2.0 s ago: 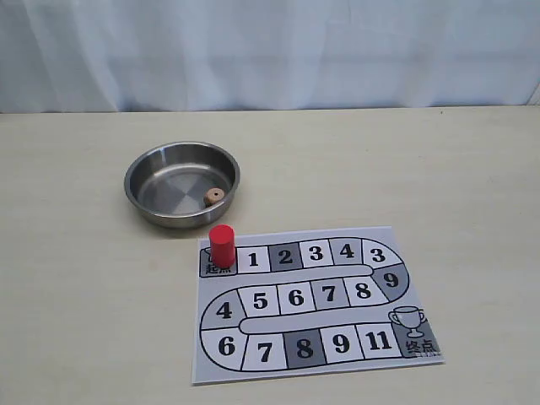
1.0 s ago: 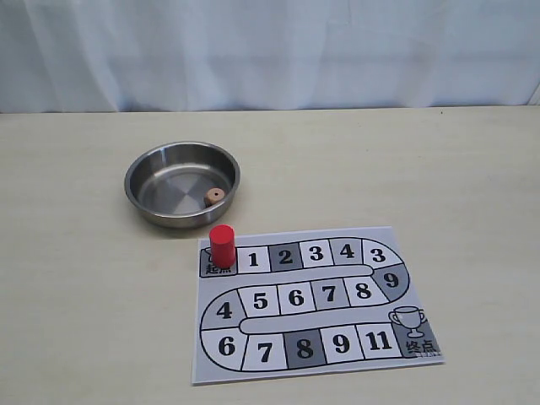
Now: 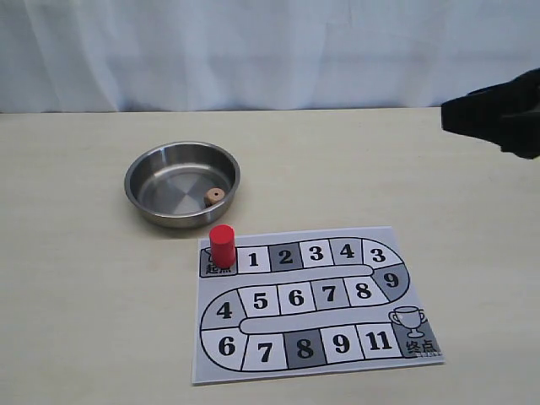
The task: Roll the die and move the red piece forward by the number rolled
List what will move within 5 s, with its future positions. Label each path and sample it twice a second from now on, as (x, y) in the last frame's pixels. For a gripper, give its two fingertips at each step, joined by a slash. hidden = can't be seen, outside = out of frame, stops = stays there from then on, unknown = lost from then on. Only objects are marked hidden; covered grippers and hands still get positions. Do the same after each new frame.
wooden die: (214, 197) (214, 197) (214, 197) (214, 197) hidden hidden hidden hidden (214, 169) (320, 194) (451, 226)
robot's right gripper: (445, 112)/(471, 103) (314, 136)/(338, 122) (214, 162)/(235, 143) (169, 171)/(199, 150) (188, 198)/(214, 175) (191, 204)/(219, 183) (194, 211)/(219, 192) (198, 208)/(216, 195) (187, 169)/(208, 159) (274, 187)/(295, 172) (426, 218)/(454, 205)

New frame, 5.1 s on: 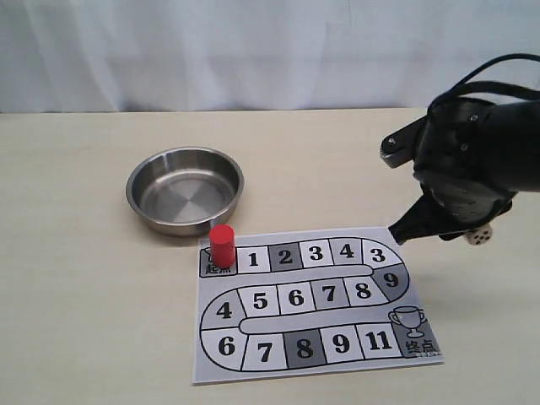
wooden die: (478, 232) (367, 246) (248, 254) (246, 271) stops
red cylindrical game piece: (222, 246) (222, 246) (221, 246) (218, 246) (218, 246) (218, 246) (218, 246) (218, 246) (219, 245) (220, 243) (224, 232)
robot's right gripper: (447, 223)/(475, 210) (344, 232)/(373, 226) (320, 237)/(382, 220) (322, 236)/(383, 218) (320, 235)/(380, 216) (241, 233)/(290, 213) (210, 229)/(257, 211) (197, 240)/(244, 222) (190, 246)/(236, 227) (200, 241)/(226, 230) (203, 229)/(229, 217)

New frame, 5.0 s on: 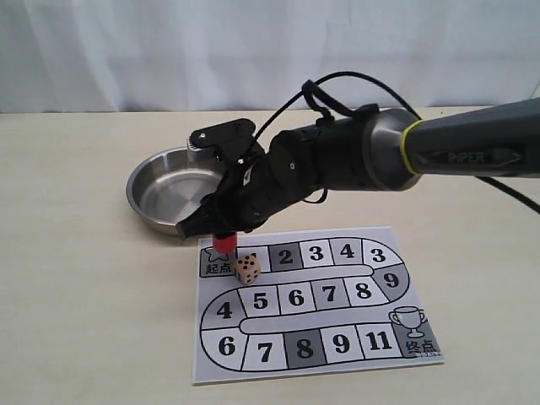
red cylindrical game piece: (224, 232) (243, 228) (253, 235) (271, 220) (289, 237) (309, 221) (325, 235) (326, 234) (334, 220) (341, 232) (341, 236)
robot's right gripper: (203, 229)/(229, 217) (233, 219)/(258, 209) (231, 235)/(255, 225) (255, 211)/(280, 203) (268, 239)/(292, 231) (298, 208)/(322, 200) (304, 229)/(329, 223) (306, 237)/(331, 232) (320, 208)/(345, 203) (323, 231)/(347, 225) (323, 232)/(347, 225)

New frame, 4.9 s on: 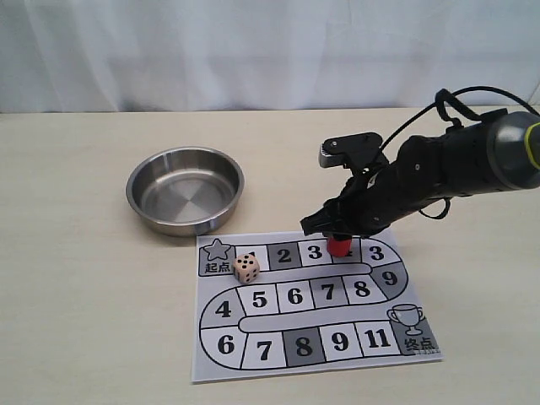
red cylindrical game piece: (341, 237) (357, 232) (379, 233) stops
robot's right gripper: (323, 232)/(347, 226) (333, 213)/(358, 207) (362, 221)/(388, 216) (361, 230)/(386, 226) (357, 229)/(391, 224) (368, 180)/(397, 176) (473, 172)/(476, 172) (499, 174)/(502, 173) outside outside outside

